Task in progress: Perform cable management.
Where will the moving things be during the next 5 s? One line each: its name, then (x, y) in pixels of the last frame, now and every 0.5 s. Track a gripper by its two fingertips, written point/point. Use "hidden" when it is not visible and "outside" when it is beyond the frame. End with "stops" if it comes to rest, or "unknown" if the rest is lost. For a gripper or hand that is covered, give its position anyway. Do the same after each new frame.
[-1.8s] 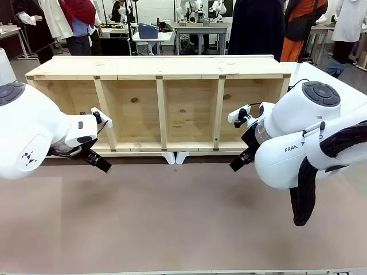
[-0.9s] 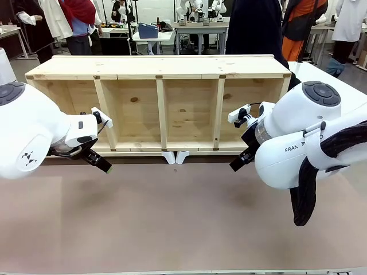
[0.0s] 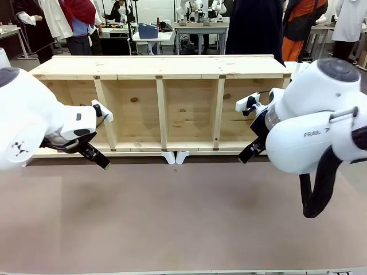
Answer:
robot's left gripper: (110, 168)/(91, 155) (97, 143)/(76, 128) (64, 112)/(40, 96) (18, 108)/outside (6, 115)/outside stops
robot's right gripper: (262, 149)/(242, 162) (279, 130)/(257, 143) (315, 102)/(288, 114) (345, 94)/(314, 107) (350, 95)/(318, 107) stops

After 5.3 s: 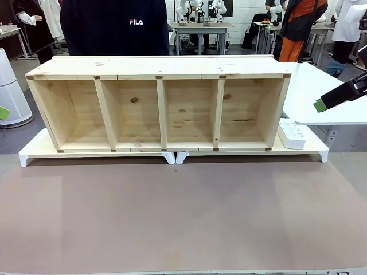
black power cable with plug: hidden hidden hidden (114, 162) (109, 167) (105, 172) (102, 180) (99, 183) (99, 187) (99, 190) (98, 191)

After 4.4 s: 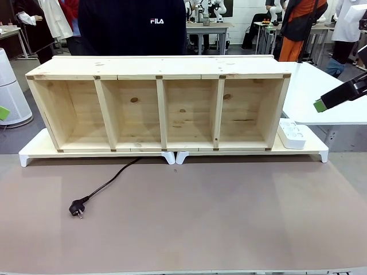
robot's right gripper: (349, 95)/(318, 107) (349, 95)/(318, 107) (349, 95)/(318, 107) (349, 95)/(318, 107) (348, 95)/(317, 107) (304, 83)/(274, 100) (246, 82)/(220, 101) (196, 88)/(166, 103) (165, 103)/(137, 118) (155, 110)/(128, 125) (150, 115)/(122, 131)

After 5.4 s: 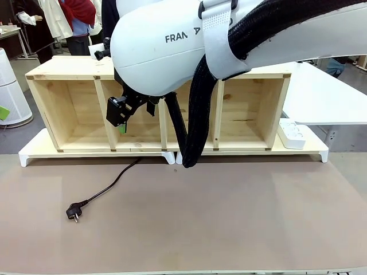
robot's right gripper: (150, 114)/(122, 130) (150, 114)/(122, 130) (133, 113)/(110, 133) (111, 122)/(102, 146) (80, 126)/(79, 151) (79, 151)/(78, 174) (76, 170)/(76, 191) (77, 180)/(81, 200) (79, 186)/(83, 205) (77, 190)/(81, 209) (80, 192)/(85, 210)

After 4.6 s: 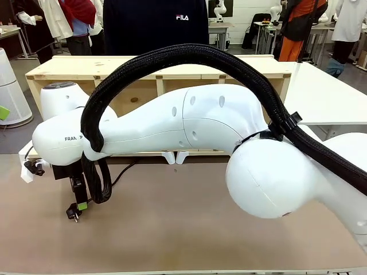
robot's right gripper: (78, 190)/(82, 209) (81, 192)/(85, 210) (84, 193)/(89, 207) (85, 195)/(90, 209) (85, 195)/(89, 209) (86, 196)/(90, 210) (85, 199)/(89, 210) (87, 204)/(87, 206) (87, 201)/(88, 203) (88, 198)/(89, 200) (88, 198)/(89, 201)

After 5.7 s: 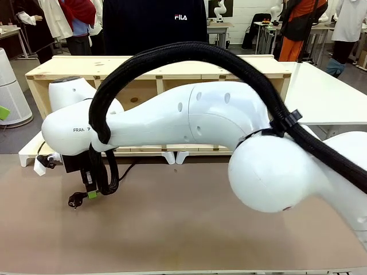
black power cable with plug: (102, 187) (112, 188) (125, 191) (135, 192) (139, 192) (141, 192) (148, 190) (174, 182) (192, 180) (207, 179) (218, 177)
robot's right gripper: (92, 195)/(92, 197) (103, 197)/(103, 200) (119, 201)/(118, 204) (123, 202)/(121, 205) (129, 203)/(126, 205) (129, 203)/(126, 205) (135, 197)/(132, 199) (176, 186)/(173, 187) (205, 184)/(202, 185) (232, 179)/(229, 179) (256, 175)/(252, 175)

